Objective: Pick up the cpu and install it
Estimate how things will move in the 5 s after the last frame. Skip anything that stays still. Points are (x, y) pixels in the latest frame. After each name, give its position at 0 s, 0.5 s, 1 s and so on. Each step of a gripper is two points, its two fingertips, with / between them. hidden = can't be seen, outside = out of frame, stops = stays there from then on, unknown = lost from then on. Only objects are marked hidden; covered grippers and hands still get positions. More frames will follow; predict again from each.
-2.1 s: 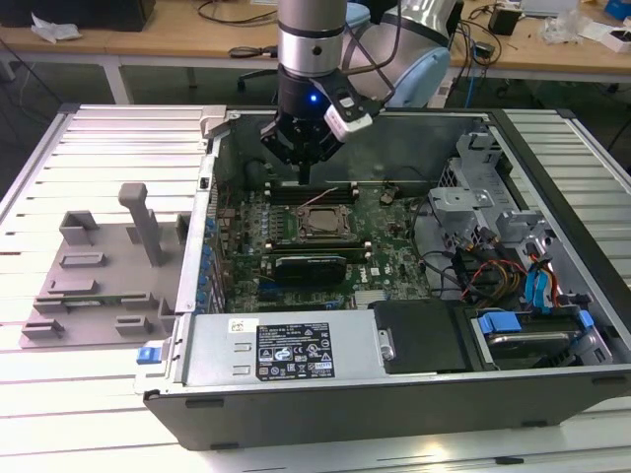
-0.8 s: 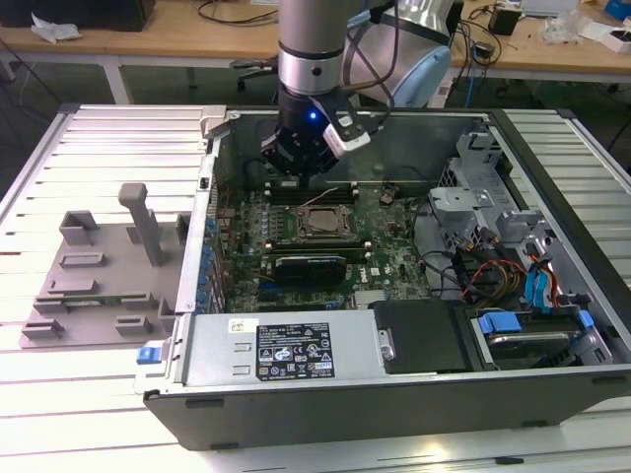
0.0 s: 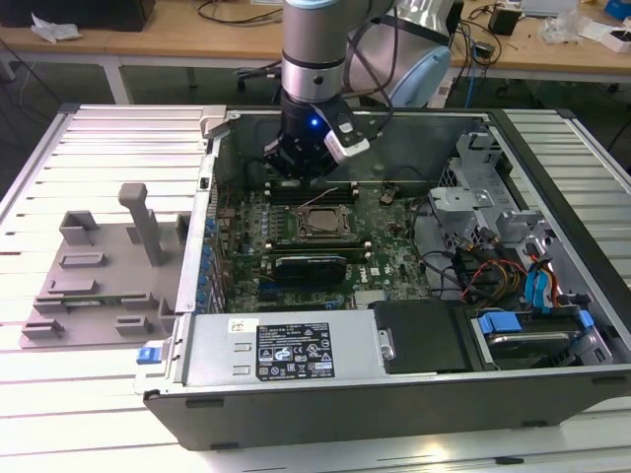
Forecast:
gripper: (302, 197)/(302, 197) (306, 198)/(305, 198) (310, 199)/(309, 199) (314, 200)/(314, 200) (320, 201)/(319, 201) (324, 203)/(323, 203) (326, 204)/(325, 204) stops

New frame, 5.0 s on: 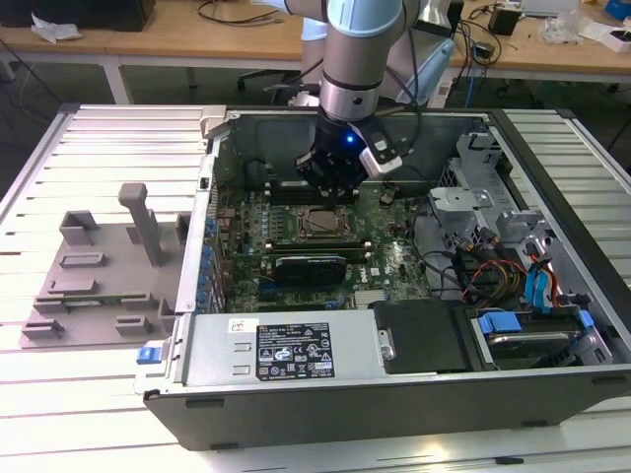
gripper: (329, 207)/(328, 207) (330, 203)/(330, 203) (331, 213)/(331, 213) (332, 220)/(331, 220) (332, 221)/(332, 221) (333, 217)/(332, 217) (333, 212)/(333, 212) (334, 209)/(333, 209) (334, 205)/(334, 205) (335, 200)/(334, 200) (335, 200)/(334, 200)

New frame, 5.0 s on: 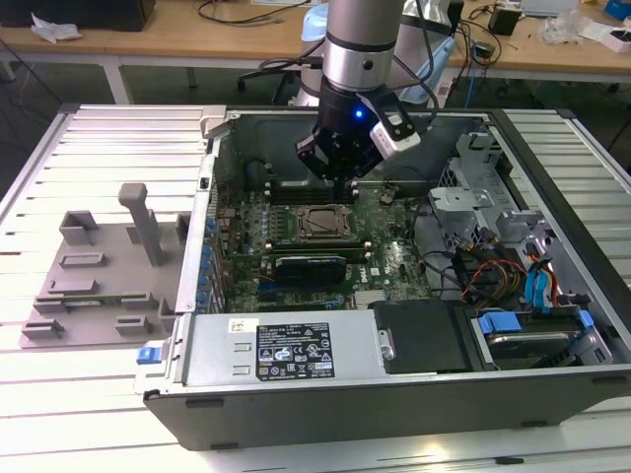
gripper: (335, 200)/(334, 200) (335, 200)/(334, 200) (335, 203)/(335, 203) (337, 209)/(336, 209) (337, 214)/(337, 214) (338, 217)/(337, 217) (337, 222)/(337, 222) (334, 219)/(334, 219) (331, 226)/(330, 226) (323, 232)/(323, 232) (316, 238)/(316, 238)

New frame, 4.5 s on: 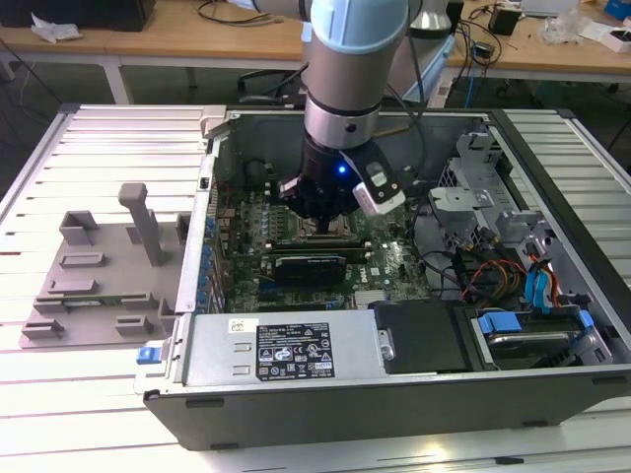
gripper: (323, 232)/(323, 232) (316, 238)/(316, 238) (309, 242)/(308, 242) (300, 243)/(300, 244) (299, 242)/(299, 242) (298, 242)/(298, 242) (297, 240)/(297, 240) (296, 239)/(296, 239) (297, 232)/(297, 232) stops

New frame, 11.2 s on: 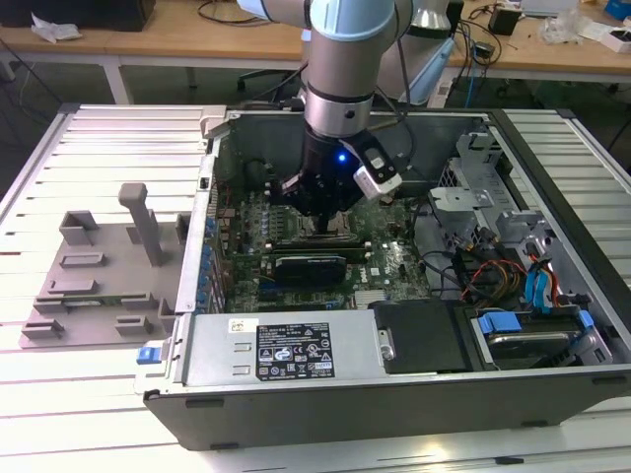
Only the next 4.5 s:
gripper: (321, 232)/(320, 232) (323, 226)/(323, 226) (324, 221)/(324, 221) (325, 215)/(325, 215) (326, 210)/(325, 210) (326, 208)/(326, 208) (327, 203)/(327, 203) (328, 195)/(328, 195) stops

